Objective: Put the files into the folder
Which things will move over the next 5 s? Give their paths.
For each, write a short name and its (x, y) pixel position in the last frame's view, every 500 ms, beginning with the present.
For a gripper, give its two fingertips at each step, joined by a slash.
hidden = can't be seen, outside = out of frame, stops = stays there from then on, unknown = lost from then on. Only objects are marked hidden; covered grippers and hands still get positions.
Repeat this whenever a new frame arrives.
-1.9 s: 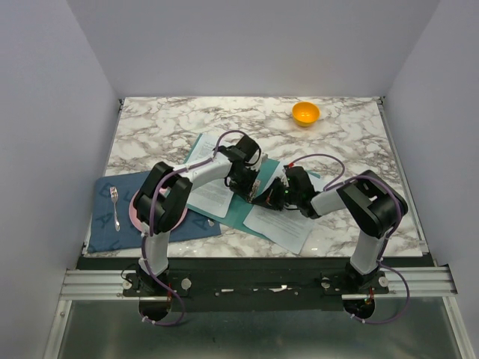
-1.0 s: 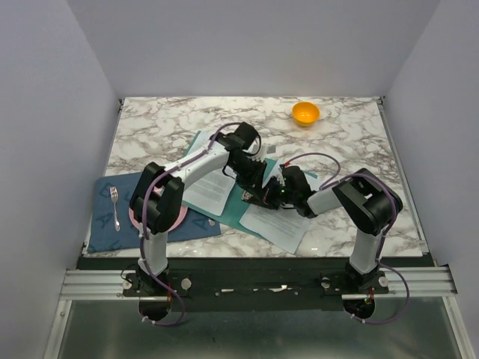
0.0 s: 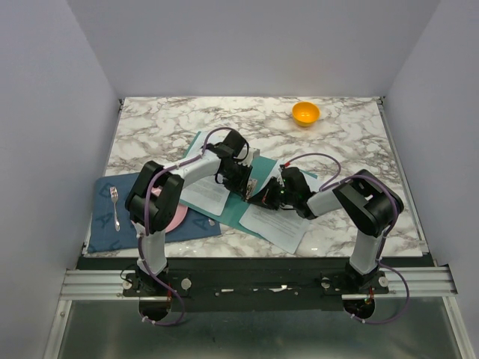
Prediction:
robot's left gripper: (243, 195)/(245, 196) (240, 196)/(242, 197) (238, 198)/(241, 199) (242, 197)/(244, 198) (241, 198)/(244, 199) (241, 199)/(243, 200) (241, 200)/(243, 200) (243, 200)/(244, 201) (246, 202)/(246, 202) (249, 194)/(250, 195) (233, 171)/(235, 171)

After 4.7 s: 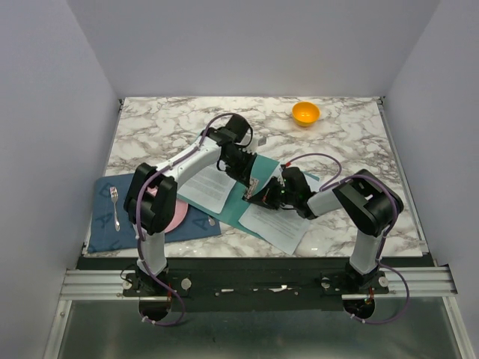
robot's left gripper: (248, 185)/(249, 185) (221, 170)/(223, 171) (198, 170)/(200, 170) (179, 152)/(181, 152) (181, 174)/(181, 174) (180, 184)/(180, 184) (189, 188)/(189, 188) (208, 182)/(208, 183) (228, 179)/(228, 180) (237, 190)/(237, 191) (237, 193)/(238, 193)
robot's right gripper: (251, 202)/(251, 202) (254, 203)/(254, 203) (242, 194)/(242, 194) (236, 202)/(236, 202) (249, 181)/(249, 181) (257, 172)/(257, 172) (288, 163)/(293, 167) (325, 207)/(332, 213) (322, 207)/(323, 208) (315, 203)/(315, 203) (310, 201)/(310, 201)

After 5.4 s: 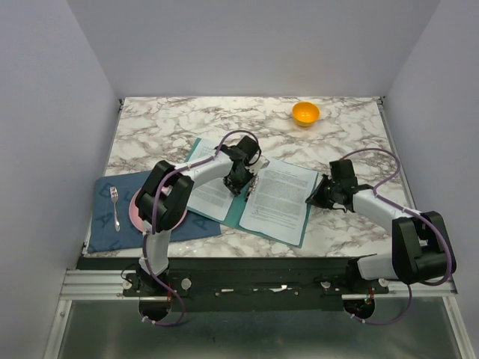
robot's left gripper: (237, 195)/(238, 196) (235, 178)/(237, 179) (218, 169)/(221, 171) (214, 177)/(216, 178) (214, 177)/(216, 178) (214, 177)/(216, 178) (213, 176)/(214, 177) (212, 176)/(214, 177) (211, 177)/(213, 178) (202, 162)/(219, 171) (223, 153)/(244, 164)
robot's right gripper: (307, 200)/(307, 201) (306, 197)/(311, 200) (283, 164)/(286, 167) (250, 160)/(253, 162) (250, 162)/(256, 166) (250, 167)/(255, 172) (247, 171)/(251, 175) (244, 169)/(248, 172) (238, 179)/(241, 182) (240, 177)/(242, 178) (252, 178)/(252, 178)

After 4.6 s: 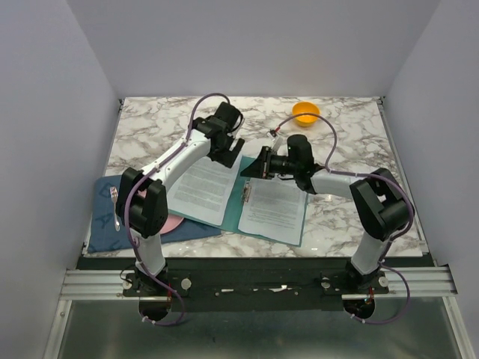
loose printed paper sheet: (274, 200) (274, 200) (274, 200) (274, 200) (274, 200) (275, 200) (277, 199) (279, 198) (281, 197) stops
robot's left gripper: (205, 155)/(226, 165) (228, 155)/(249, 165) (234, 167)/(255, 175) (240, 167)/(261, 175) (239, 170)/(260, 176) stops
robot's right gripper: (241, 174)/(242, 174) (253, 179)/(253, 179) (252, 185)/(252, 185) (247, 183)/(247, 183) (240, 176)/(240, 176) (237, 182)/(237, 182) (235, 191)/(235, 191) (237, 199)/(237, 199) (238, 204)/(238, 204) (237, 203)/(237, 203) (234, 189)/(234, 189)

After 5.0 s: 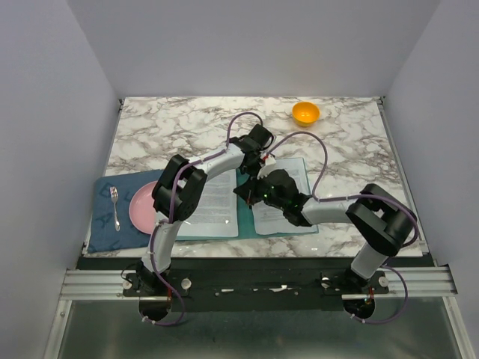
robot's left gripper: (241, 169)/(258, 178) (241, 169)/(257, 178) (241, 169)/(257, 178) (241, 169)/(257, 178) (241, 168)/(255, 178) (242, 168)/(255, 178) (242, 168)/(254, 178) (242, 168)/(254, 178) (241, 168)/(253, 178) (237, 167)/(251, 178) (220, 146)/(240, 157)
robot's right gripper: (234, 189)/(234, 189) (239, 192)/(239, 192) (241, 197)/(241, 197) (241, 202)/(241, 202) (246, 202)/(246, 202) (244, 204)/(244, 204) (242, 204)/(242, 204) (242, 203)/(242, 203) (242, 203)/(242, 203) (244, 197)/(246, 197) (241, 188)/(246, 187)

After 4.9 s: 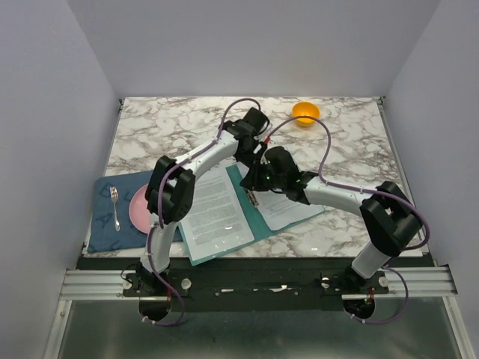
teal folder: (245, 203) (245, 203) (245, 203) (244, 202) (247, 199) (257, 191) (250, 178) (250, 179) (253, 186) (255, 192) (263, 197)
loose printed paper sheet: (281, 188) (281, 188) (281, 188) (281, 188) (285, 187) (297, 190) (290, 180) (289, 182) (290, 192) (287, 199) (287, 209)
robot's left gripper: (229, 152)/(248, 165) (176, 155)/(200, 161) (178, 175)/(201, 182) (176, 176)/(199, 183) (174, 175)/(197, 183) (169, 174)/(192, 181) (168, 172)/(192, 176) (183, 171)/(204, 172) (188, 161)/(207, 162) (212, 165)/(226, 164) (239, 149)/(253, 151)
robot's right gripper: (241, 184)/(246, 184) (245, 196)/(252, 194) (246, 197)/(253, 195) (245, 197)/(249, 196) (248, 194)/(248, 194) (266, 178)/(266, 178) (263, 168)/(263, 168) (263, 171)/(263, 171) (260, 180)/(260, 180) (253, 194)/(255, 194) (253, 181)/(264, 186)

